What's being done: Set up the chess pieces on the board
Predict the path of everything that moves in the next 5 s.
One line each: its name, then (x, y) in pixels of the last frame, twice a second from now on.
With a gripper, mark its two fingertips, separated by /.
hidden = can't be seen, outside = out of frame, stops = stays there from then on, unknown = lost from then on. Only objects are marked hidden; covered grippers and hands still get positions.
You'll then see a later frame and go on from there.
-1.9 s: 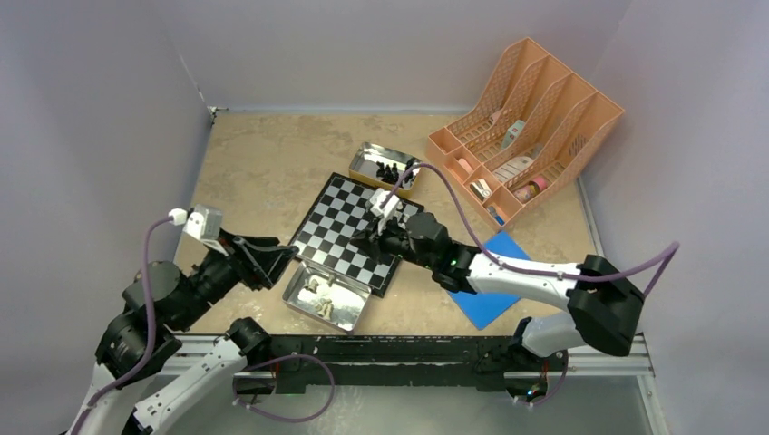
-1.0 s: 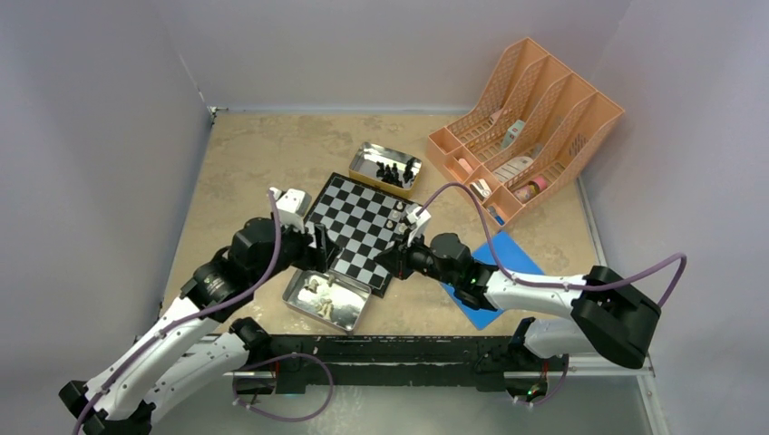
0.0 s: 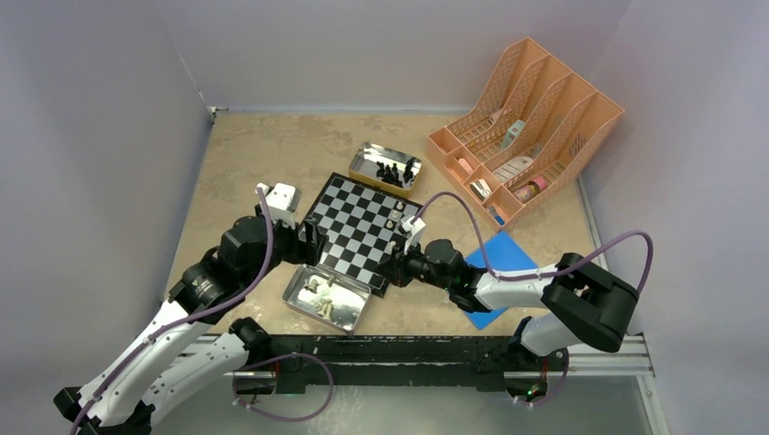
robot's left gripper: (297, 227)/(326, 236) (297, 227)/(326, 236) (297, 227)/(326, 236) (297, 227)/(326, 236) (297, 227)/(326, 236) (283, 225)/(313, 233) (250, 224)/(277, 233) (243, 228)/(269, 238) (243, 229)/(269, 238) (246, 230)/(271, 238) (272, 229)/(297, 238)
robot's right gripper: (374, 267)/(376, 266) (374, 270)/(376, 269) (374, 274)/(375, 273) (373, 277)/(375, 275) (372, 277)/(377, 272) (355, 246)/(361, 238) (310, 278)/(311, 267) (327, 287)/(323, 277) (328, 284)/(326, 280) (318, 289)/(318, 288) (344, 245)/(344, 244)

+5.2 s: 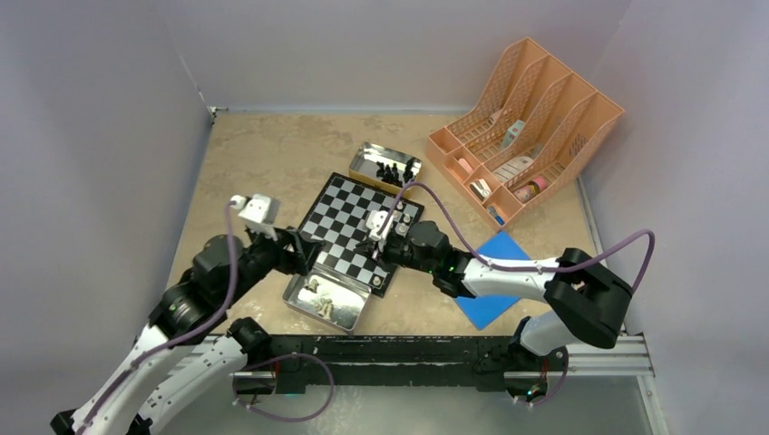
robot's right gripper: (354, 247)/(354, 247) (362, 235)/(362, 235) (365, 243)/(366, 242) (368, 242)/(370, 240) (370, 240)/(372, 238) (371, 238)/(373, 236) (369, 237)/(372, 234) (366, 233)/(371, 229) (369, 235)/(373, 231) (371, 234)/(372, 233) (375, 231)/(376, 230)

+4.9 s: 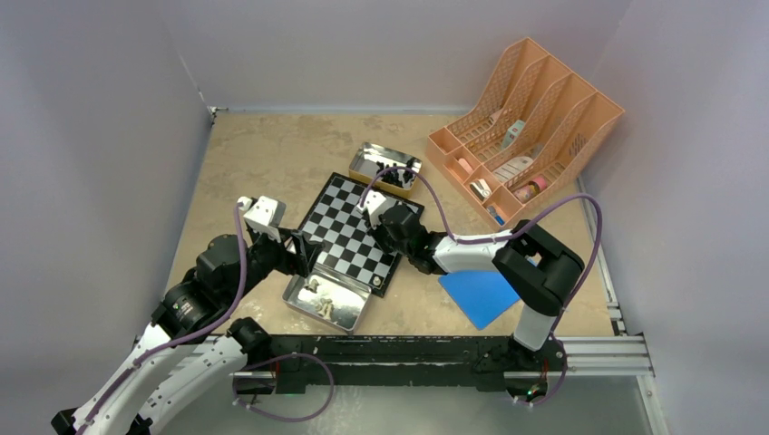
robot's left gripper: (294, 230)/(323, 242) (294, 231)/(323, 243) (294, 231)/(323, 243) (294, 231)/(323, 242) (284, 230)/(313, 241) (270, 229)/(300, 238) (265, 229)/(295, 238) stops
robot's right gripper: (374, 232)/(375, 231) (379, 229)/(380, 228) (380, 229)/(382, 227) (374, 226)/(379, 221) (355, 221)/(359, 218) (320, 267)/(323, 263) (307, 283)/(313, 280) (304, 283)/(312, 282) (310, 283)/(316, 283) (313, 287)/(319, 285) (312, 290)/(318, 288)

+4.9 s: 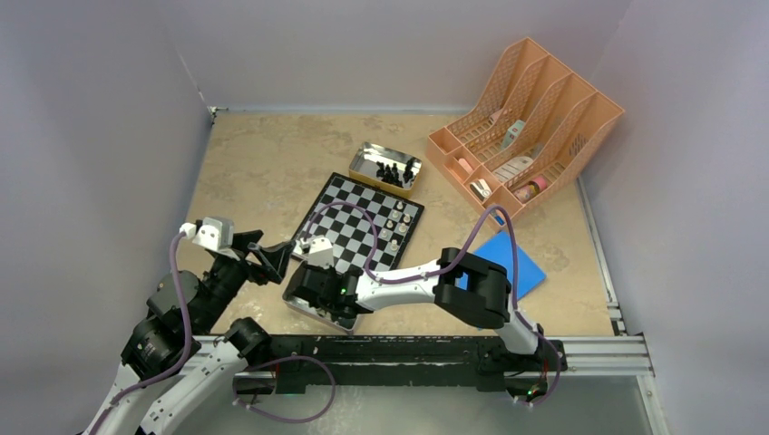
white chess pawn: hidden hidden hidden hidden hidden (368, 263) (369, 263) (371, 259) (373, 245) (369, 231) hidden
robot's left gripper: (263, 230)/(293, 239) (263, 230)/(293, 239) (274, 241)/(297, 245) (319, 260)/(332, 260) (350, 263)/(362, 263) (364, 256)/(372, 257) (369, 259)/(373, 260) (375, 261)/(376, 261) (372, 242)/(374, 243) (365, 226)/(367, 227) (381, 244)/(383, 244)
robot's right gripper: (312, 290)/(317, 288) (318, 288)/(322, 287) (340, 286)/(343, 284) (353, 275)/(356, 272) (365, 264)/(368, 261) (366, 265)/(369, 261) (368, 264)/(371, 261) (369, 270)/(376, 261) (369, 269)/(388, 255) (396, 237)/(419, 234) (416, 219)/(439, 221)

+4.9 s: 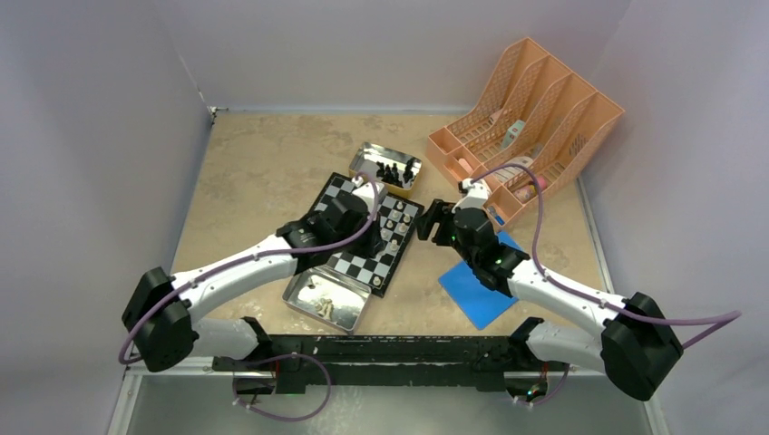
robot's left gripper: (381, 244)/(383, 244) (380, 249)/(382, 250) (382, 256)/(384, 257) (383, 261)/(384, 262) (380, 263)/(384, 265) (379, 261)/(386, 264) (371, 242)/(387, 247) (329, 248)/(346, 245) (307, 270)/(320, 265) (304, 277)/(314, 274) (305, 281)/(313, 278)

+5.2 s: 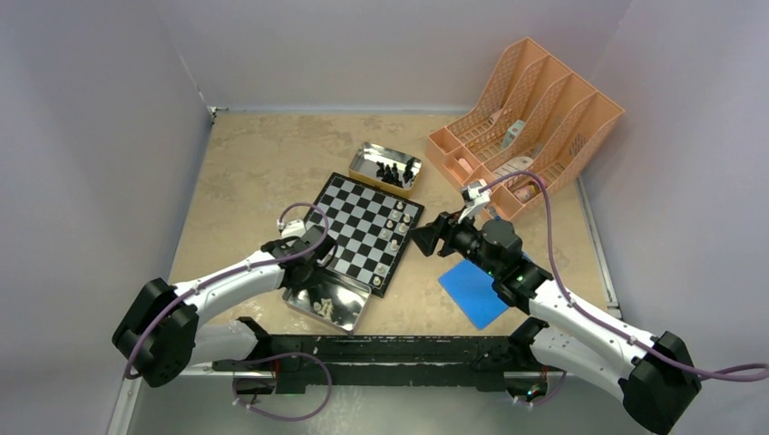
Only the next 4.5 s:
robot's left gripper: (305, 282)/(312, 279) (308, 282)/(312, 281) (311, 272)/(315, 271) (331, 245)/(336, 246) (354, 248)/(358, 251) (359, 253)/(362, 256) (361, 254)/(363, 257) (356, 251)/(366, 260) (345, 254)/(360, 269) (326, 243)/(343, 261)
robot's right gripper: (409, 230)/(425, 224) (409, 230)/(425, 224) (408, 232)/(423, 226) (388, 226)/(395, 221) (364, 246)/(370, 240) (362, 250)/(366, 247) (361, 250)/(362, 249) (367, 247)/(367, 247) (376, 215)/(376, 215) (373, 230)/(373, 230)

